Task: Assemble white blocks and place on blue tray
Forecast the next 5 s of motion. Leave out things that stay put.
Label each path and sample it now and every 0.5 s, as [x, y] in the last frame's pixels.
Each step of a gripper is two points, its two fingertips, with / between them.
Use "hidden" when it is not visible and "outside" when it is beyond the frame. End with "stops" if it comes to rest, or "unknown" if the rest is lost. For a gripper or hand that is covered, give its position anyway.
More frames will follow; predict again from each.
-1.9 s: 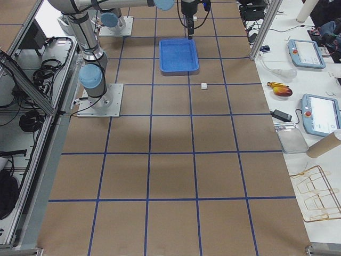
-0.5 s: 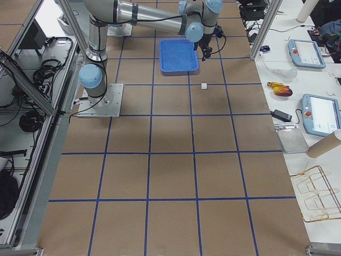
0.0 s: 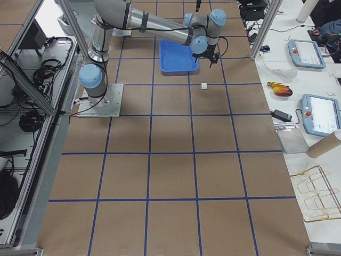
small white block: hidden hidden [195, 19] [195, 19] [195, 20] [195, 22] [190, 32] [186, 43] [181, 50] hidden hidden
robot's left gripper: [197, 6]/[197, 12] [197, 13]/[196, 19] [195, 16]/[194, 21] [194, 18]/[194, 21] [195, 17]/[195, 19] [194, 21]/[196, 23] [189, 32]/[193, 34] [183, 45]/[188, 46] [178, 50]/[183, 51] [175, 53]/[180, 54] [175, 52]/[180, 53]
robot's right gripper: [196, 62]/[209, 66] [203, 75]/[217, 76] [201, 84]/[214, 85] [197, 84]/[210, 84] [196, 86]/[209, 86] [196, 86]/[209, 86] [198, 86]/[207, 86] [201, 85]/[206, 85] [199, 76]/[204, 76] [181, 65]/[186, 65] [173, 57]/[178, 57]

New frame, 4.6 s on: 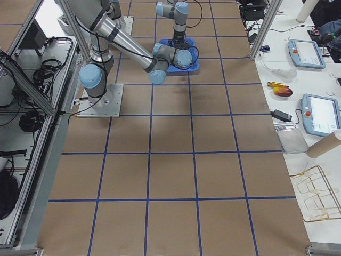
robot's left gripper: [175, 53]/[179, 54] [174, 51]/[181, 52] [175, 50]/[183, 50] [180, 44]/[187, 45] [187, 43]/[188, 43] [186, 44]/[186, 44] [184, 46]/[185, 46] stops
robot's right gripper: [178, 63]/[183, 63] [172, 56]/[177, 56] [173, 54]/[178, 54] [176, 55]/[180, 56] [177, 54]/[182, 54] [177, 54]/[182, 55] [177, 54]/[182, 55] [177, 54]/[181, 55] [177, 55]/[181, 55] [174, 53]/[185, 55] [177, 48]/[189, 50]

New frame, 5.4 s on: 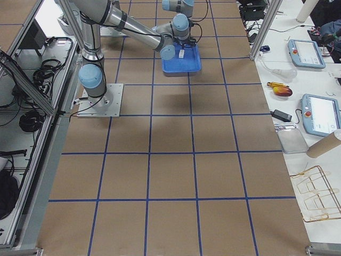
robot's left gripper: [183, 48]/[183, 48] [183, 48]/[183, 49] [182, 49]/[182, 49] [182, 50]/[182, 50] [182, 50]/[182, 50] [184, 48]/[184, 48] [187, 38]/[188, 39] [184, 27]/[189, 29] [180, 18]/[185, 24] [179, 10]/[180, 16] outside/[178, 0]
robot's right gripper: [179, 43]/[191, 46] [185, 30]/[199, 34] [182, 18]/[196, 24] [176, 17]/[188, 25] [177, 21]/[185, 30] [183, 20]/[189, 29] [187, 25]/[190, 35] [187, 31]/[187, 41] [185, 32]/[185, 42] stops

